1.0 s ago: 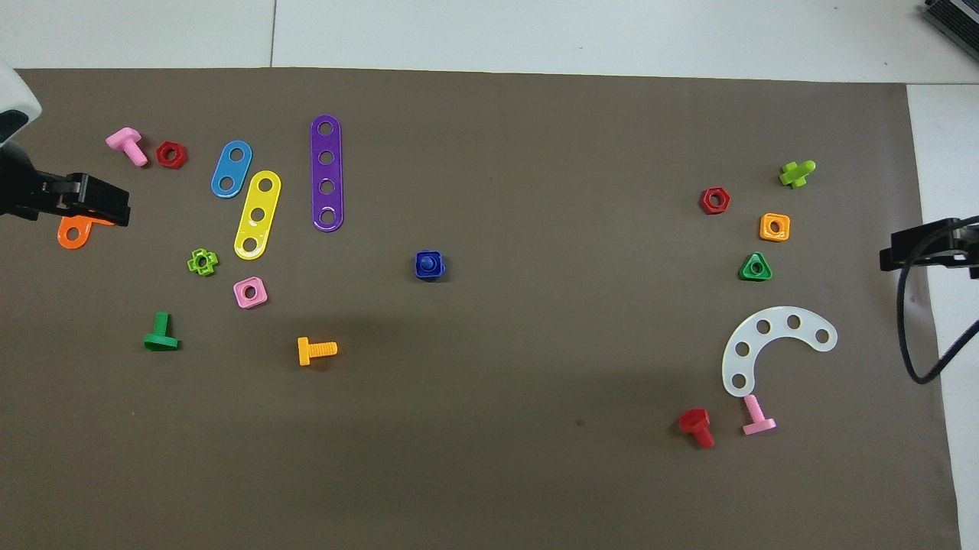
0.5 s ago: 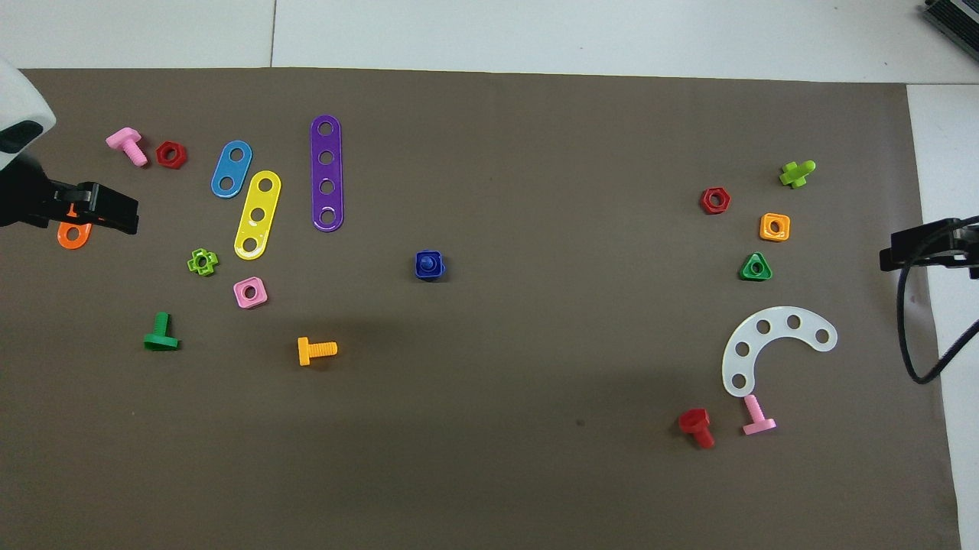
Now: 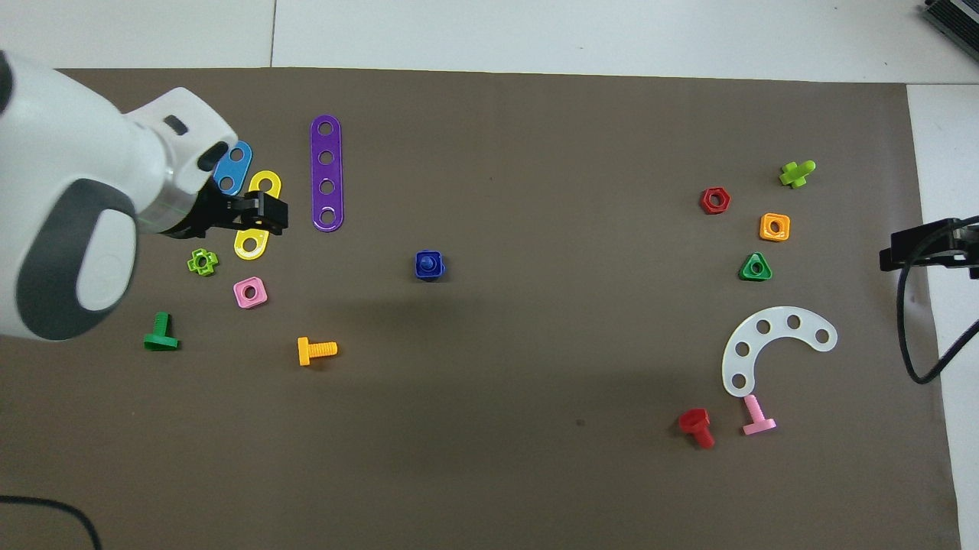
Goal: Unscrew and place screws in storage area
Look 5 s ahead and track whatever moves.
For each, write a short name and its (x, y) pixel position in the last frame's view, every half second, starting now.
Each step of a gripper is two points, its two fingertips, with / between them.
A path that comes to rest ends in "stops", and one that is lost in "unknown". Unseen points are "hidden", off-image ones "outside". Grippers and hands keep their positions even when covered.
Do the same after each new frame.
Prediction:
blue square nut: (430, 264) (430, 264) (430, 264) (430, 265) (431, 265) (429, 262) (422, 254) (362, 257) (310, 262) (315, 278) (314, 280)
robot's left gripper: (271, 223)/(199, 227) (403, 219)/(347, 225) (450, 241)/(401, 242) (455, 262)/(411, 261) (446, 259)/(408, 257) (439, 262)/(413, 260) (438, 251)/(411, 251) (365, 214)/(336, 217) (325, 258)/(299, 260) (336, 259)/(285, 262) (264, 227)/(202, 235)
robot's right gripper: (974, 268)/(889, 260) (973, 268)/(888, 261) (971, 270)/(886, 263) (971, 271)/(887, 263) (970, 273)/(886, 266) (971, 274)/(887, 267) (969, 276)/(885, 268) (970, 259)/(886, 252) (898, 242)/(816, 236) (618, 226)/(551, 213) (489, 255)/(432, 250)

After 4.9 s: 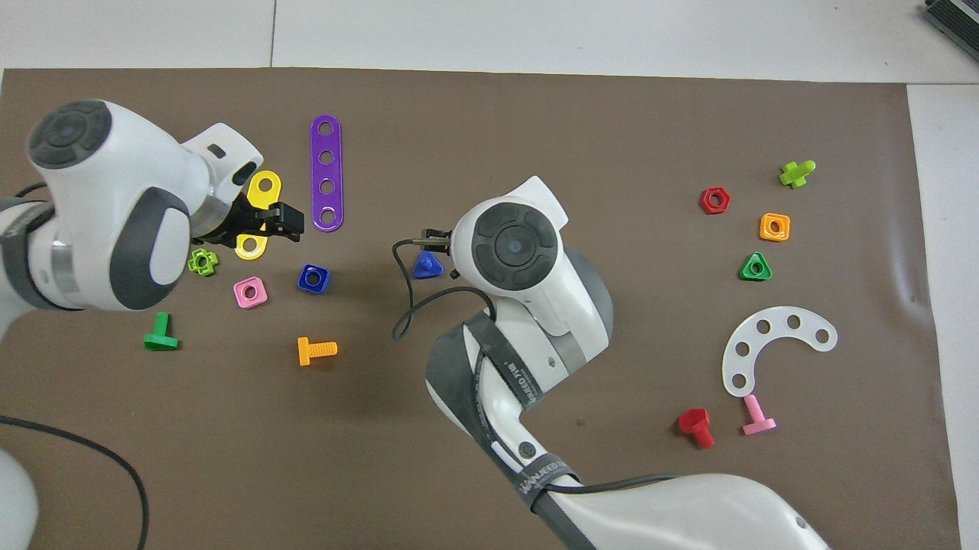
blue triangle-head screw: (428, 266) hidden hidden hidden hidden (565, 204) (662, 224) (694, 244) (702, 254) stops
robot's left gripper: (291, 231)/(233, 238) (163, 233)/(85, 241) (120, 236)/(37, 243) (123, 232)/(42, 240) (126, 229)/(45, 237) (124, 220)/(44, 227) (123, 212)/(42, 219) (111, 212)/(30, 216) (111, 212)/(29, 216) (102, 213)/(21, 218) (102, 213)/(21, 218)
robot's right gripper: (505, 248)/(447, 241) (455, 261)/(403, 260) (439, 258)/(412, 258) (441, 256)/(416, 256) (437, 245)/(426, 245) (585, 189)/(573, 188) (686, 212)/(675, 212) (714, 235)/(703, 235) (716, 241)/(703, 241) (762, 218)/(704, 217) (881, 241)/(803, 234)

